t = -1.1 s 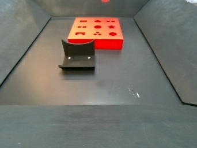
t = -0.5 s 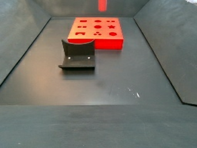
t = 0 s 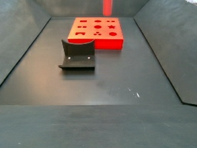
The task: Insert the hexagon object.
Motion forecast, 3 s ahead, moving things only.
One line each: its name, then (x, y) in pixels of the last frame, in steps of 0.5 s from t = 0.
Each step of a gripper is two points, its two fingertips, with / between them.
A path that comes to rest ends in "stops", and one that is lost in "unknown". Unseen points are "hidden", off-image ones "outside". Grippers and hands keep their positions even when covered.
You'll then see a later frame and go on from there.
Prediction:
red hexagonal peg: (107, 7) (109, 9) (111, 12) (112, 16) (113, 17) (113, 19) (114, 22)
robot gripper: outside outside outside (108, 2)/(117, 1) (109, 4)/(118, 3) (109, 7)/(119, 6) (110, 15)/(120, 14)

